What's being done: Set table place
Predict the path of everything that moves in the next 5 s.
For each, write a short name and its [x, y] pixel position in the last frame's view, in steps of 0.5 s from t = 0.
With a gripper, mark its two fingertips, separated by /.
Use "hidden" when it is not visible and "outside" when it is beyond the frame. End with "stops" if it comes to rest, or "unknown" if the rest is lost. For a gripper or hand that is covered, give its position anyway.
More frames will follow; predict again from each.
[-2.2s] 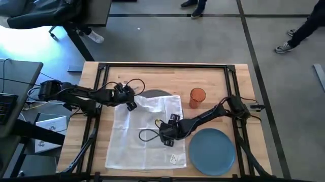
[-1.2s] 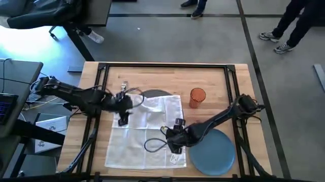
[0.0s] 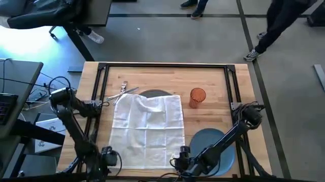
white cloth napkin: [147, 132] [147, 132] [147, 133] [148, 136] [149, 141] [149, 136] [148, 131] [149, 127] [150, 125] stops
round grey placemat: [155, 119] [155, 119] [156, 120] [156, 122] [157, 128] stops
left gripper: [110, 161]/[103, 169] [110, 165]/[105, 169] [109, 167]/[107, 169] [107, 169]/[106, 171] [107, 172]/[105, 173] [108, 158]/[106, 160] [109, 138]/[108, 139] [112, 123]/[110, 124] [113, 117]/[112, 119] [115, 114]/[112, 116] [115, 119]/[110, 123]
right gripper: [181, 160]/[186, 168] [181, 164]/[185, 168] [183, 166]/[185, 168] [186, 168]/[188, 169] [189, 169]/[191, 171] [187, 155]/[189, 157] [181, 133]/[182, 135] [178, 115]/[179, 117] [178, 109]/[178, 111] [178, 106]/[178, 109] [178, 109]/[178, 115]

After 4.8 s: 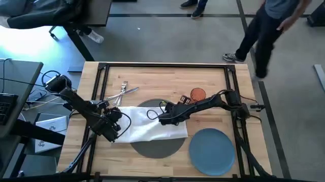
round grey placemat: [157, 128] [157, 129] [158, 129] [159, 129] [159, 129] [158, 130] [158, 130] [158, 130] [159, 127] [160, 135] [160, 137]
left gripper: [115, 113]/[112, 116] [114, 127]/[108, 132] [114, 134]/[108, 140] [112, 135]/[107, 141] [113, 139]/[110, 142] [110, 139]/[108, 141] [109, 139]/[107, 140] [109, 138]/[107, 140] [109, 138]/[108, 139] [109, 145]/[108, 146] [110, 138]/[108, 139]
right gripper: [178, 105]/[178, 110] [178, 115]/[179, 124] [180, 128]/[181, 136] [182, 130]/[183, 137] [182, 132]/[183, 137] [183, 133]/[185, 138] [183, 134]/[184, 140] [183, 138]/[184, 141] [184, 136]/[185, 139] [186, 142]/[187, 144] [186, 133]/[186, 135]

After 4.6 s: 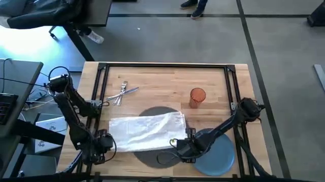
white cloth napkin: [148, 132] [148, 128] [148, 124] [148, 123] [149, 123] [149, 121] [149, 122] stops
left gripper: [109, 147]/[108, 148] [110, 136]/[108, 137] [111, 125]/[109, 127] [111, 122]/[109, 124] [111, 122]/[110, 123] [113, 124]/[109, 128] [113, 126]/[110, 130] [113, 128]/[111, 131] [116, 128]/[112, 134] [120, 124]/[118, 131] [120, 125]/[118, 131]
right gripper: [187, 143]/[188, 145] [185, 130]/[186, 132] [184, 117]/[184, 119] [184, 114]/[184, 116] [184, 113]/[184, 115] [179, 114]/[179, 120] [178, 117]/[178, 123] [179, 121]/[179, 124] [184, 118]/[184, 125] [188, 116]/[187, 124] [188, 116]/[186, 124]

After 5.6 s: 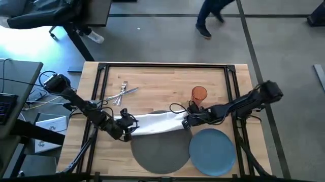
white cloth napkin: [151, 124] [150, 124] [151, 124] [151, 124] [151, 124] [148, 124] [143, 124] [139, 124] [136, 125] [133, 126] [132, 126]
left gripper: [123, 124]/[121, 129] [134, 123]/[133, 127] [136, 124]/[135, 127] [136, 124]/[135, 127] [136, 124]/[135, 127] [136, 124]/[135, 127] [136, 124]/[135, 127] [130, 125]/[129, 128] [121, 125]/[120, 128] [112, 124]/[110, 127] [109, 124]/[107, 127]
right gripper: [190, 114]/[188, 122] [190, 114]/[188, 122] [189, 116]/[187, 123] [188, 117]/[186, 123] [187, 119]/[186, 122] [182, 119]/[182, 121] [173, 118]/[172, 120] [161, 119]/[161, 121] [145, 121]/[145, 123] [130, 123]/[129, 125] [124, 123]/[123, 126]

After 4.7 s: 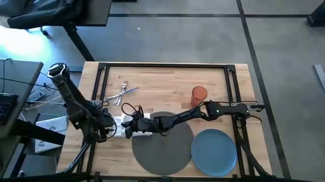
left gripper: [109, 124]/[107, 127] [109, 124]/[107, 127] [109, 124]/[107, 127] [114, 125]/[112, 129] [115, 124]/[113, 129] [115, 124]/[113, 128] [114, 124]/[112, 127] [117, 125]/[115, 129] [126, 121]/[125, 128] [131, 116]/[131, 121] [129, 111]/[129, 114]
right gripper: [123, 124]/[123, 126] [124, 123]/[123, 126] [126, 122]/[123, 128] [139, 122]/[138, 129] [145, 123]/[144, 128] [147, 123]/[147, 128] [148, 124]/[148, 127] [155, 125]/[155, 129] [165, 128]/[163, 131] [168, 130]/[166, 133] [168, 131]/[167, 134]

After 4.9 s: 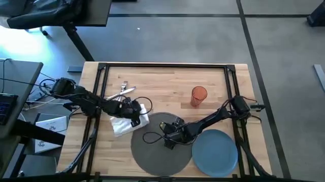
white cloth napkin: [129, 120] [127, 122] [127, 124] [127, 133] [127, 134] [126, 134] [122, 137] stops
left gripper: [130, 111]/[131, 114] [124, 112]/[124, 115] [117, 126]/[115, 128] [118, 140]/[116, 142] [120, 132]/[117, 136] [122, 131]/[120, 134] [118, 134]/[116, 137] [126, 134]/[124, 137] [133, 135]/[131, 138] [135, 136]/[134, 139] [136, 136]/[135, 139]
right gripper: [169, 131]/[167, 134] [167, 129]/[166, 132] [167, 128]/[166, 132] [167, 128]/[166, 132] [167, 128]/[166, 132] [167, 128]/[166, 132] [167, 128]/[166, 132] [174, 130]/[173, 134] [191, 132]/[190, 138] [206, 129]/[205, 136] [211, 128]/[210, 136]

